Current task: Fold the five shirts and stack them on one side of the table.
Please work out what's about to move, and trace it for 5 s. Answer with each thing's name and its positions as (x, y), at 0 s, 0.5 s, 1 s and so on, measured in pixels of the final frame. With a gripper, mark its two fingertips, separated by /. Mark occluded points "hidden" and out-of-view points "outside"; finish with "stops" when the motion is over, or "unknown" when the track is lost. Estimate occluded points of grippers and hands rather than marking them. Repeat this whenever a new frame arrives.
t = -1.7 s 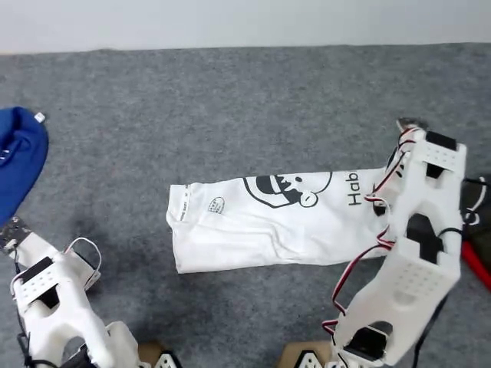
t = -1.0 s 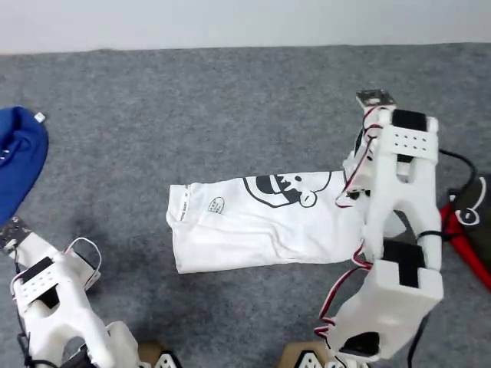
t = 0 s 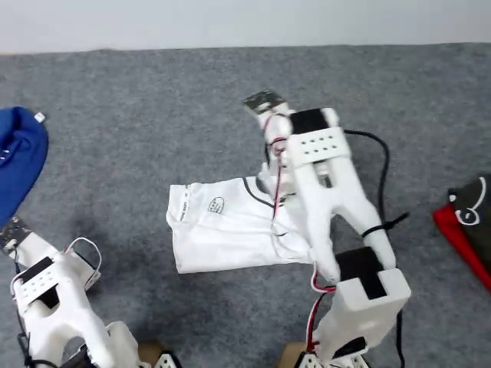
white printed T-shirt: (253, 221) (244, 222) (236, 222) (232, 223) (231, 224) (230, 223) (230, 223) (231, 223) (232, 225) (231, 226) (229, 229)
right gripper: (290, 194)/(295, 192) (256, 203)/(261, 201) (221, 212)/(226, 209) (203, 212)/(207, 208) (192, 214)/(197, 210) (183, 223)/(187, 219) (209, 217)/(214, 213) (234, 214)/(238, 210) (214, 242)/(219, 237) (213, 242)/(219, 237) (202, 269)/(207, 264)

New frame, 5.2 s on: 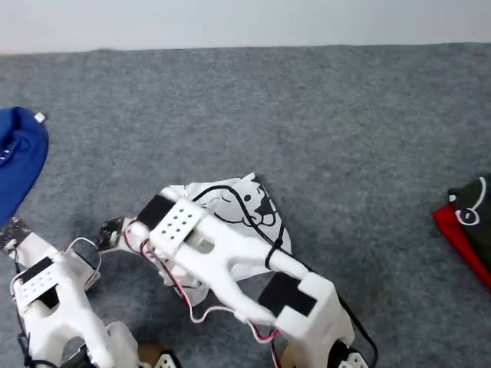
right gripper: (194, 287)/(199, 281) (223, 252)/(229, 247) (252, 218)/(258, 212) (282, 183)/(288, 178) (241, 179)/(247, 173) (227, 195)/(232, 189) (205, 184)/(210, 179) (190, 189)/(195, 183) (183, 193)/(188, 188) (176, 198)/(180, 192) (208, 257)/(213, 252)

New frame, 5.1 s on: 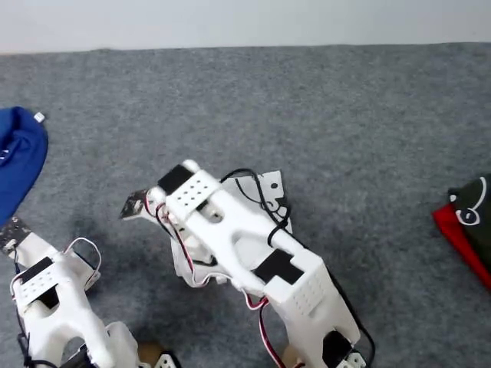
white printed T-shirt: (228, 226) (228, 226) (228, 226) (227, 226) (226, 226) (227, 226) (227, 225) (227, 225) (227, 225) (238, 218) (251, 208)
right gripper: (207, 261)/(213, 256) (198, 260)/(203, 255) (204, 267)/(209, 262) (198, 272)/(204, 266) (188, 265)/(194, 259) (209, 237)/(215, 233) (237, 204)/(244, 202) (247, 205)/(255, 203) (249, 203)/(258, 202) (262, 193)/(271, 192) (279, 182)/(286, 181)

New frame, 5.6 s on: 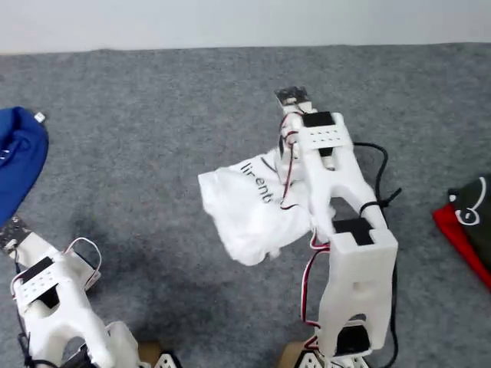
white printed T-shirt: (267, 196) (271, 176) (274, 159) (274, 159) (274, 159) (274, 159) (274, 159) (274, 159) (273, 158) (272, 156) (271, 153)
right gripper: (299, 169)/(305, 167) (299, 155)/(305, 152) (299, 138)/(306, 132) (266, 140)/(278, 133) (237, 170)/(250, 162) (244, 135)/(261, 131) (263, 126)/(284, 131) (284, 129)/(308, 142) (295, 133)/(317, 147) (299, 137)/(315, 147) (304, 142)/(313, 147)

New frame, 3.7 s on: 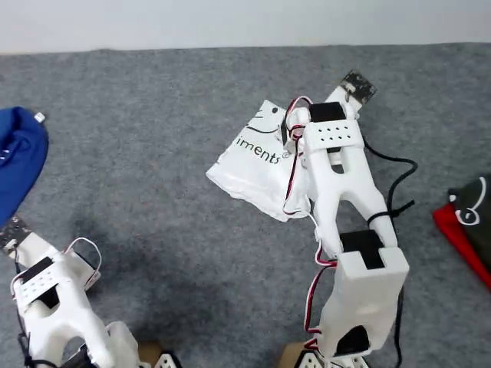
white printed T-shirt: (274, 159) (273, 157) (271, 155) (270, 153) (282, 148) (340, 138) (422, 143) (471, 169) (488, 191) (489, 207) (489, 217)
right gripper: (292, 130)/(318, 146) (297, 135)/(316, 147) (301, 139)/(314, 147) (305, 143)/(312, 147) (314, 130)/(320, 134) (368, 113)/(374, 117) (450, 122)/(453, 127) (489, 144)/(489, 149) outside outside outside

